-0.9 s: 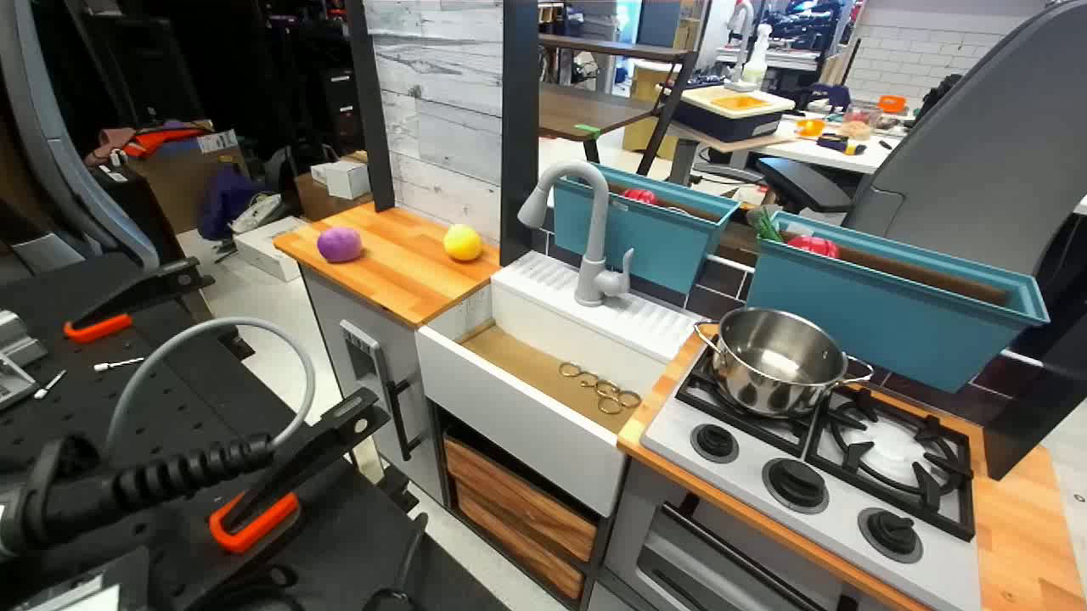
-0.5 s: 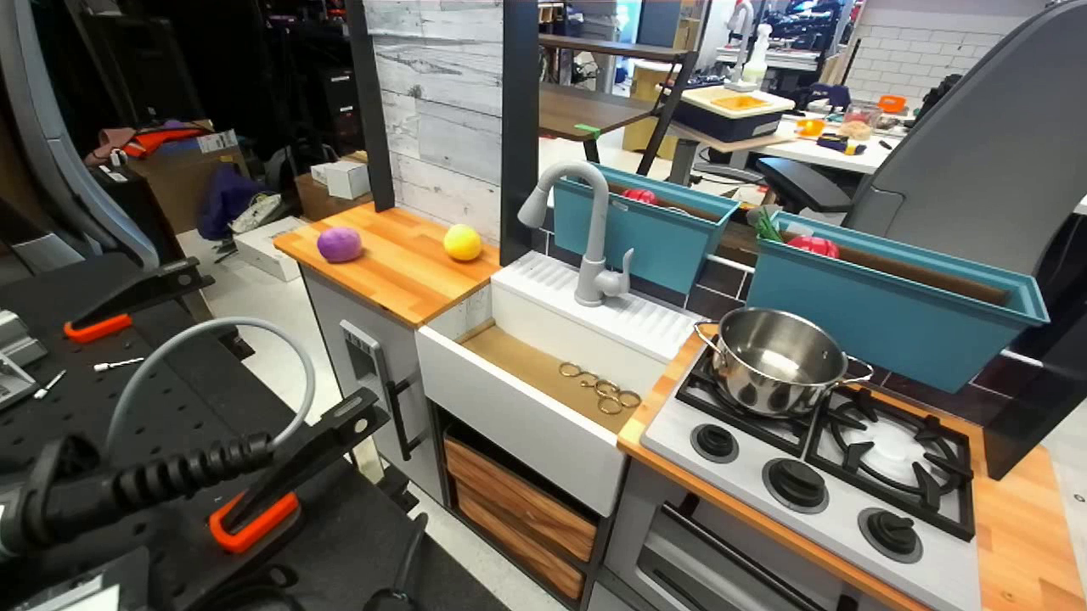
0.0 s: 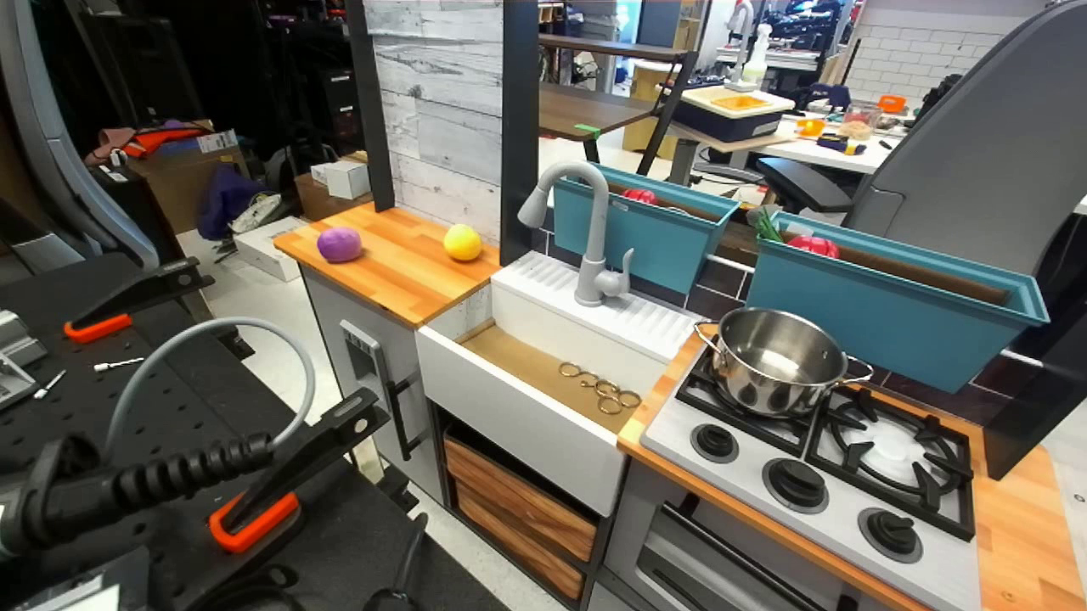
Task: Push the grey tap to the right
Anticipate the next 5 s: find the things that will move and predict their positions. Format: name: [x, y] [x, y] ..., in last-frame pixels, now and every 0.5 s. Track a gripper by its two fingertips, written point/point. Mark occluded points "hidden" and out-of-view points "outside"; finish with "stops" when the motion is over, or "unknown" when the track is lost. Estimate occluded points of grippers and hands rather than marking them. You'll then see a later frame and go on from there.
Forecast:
gripper: outside [255, 9]/[209, 19] [386, 137]/[354, 127] [510, 167]/[494, 147] [472, 252]/[481, 223] [514, 228]/[520, 199] [552, 224]/[556, 197] [555, 227]/[557, 212] [563, 239]/[561, 231] [595, 252]/[587, 245] [602, 253]/[580, 243]

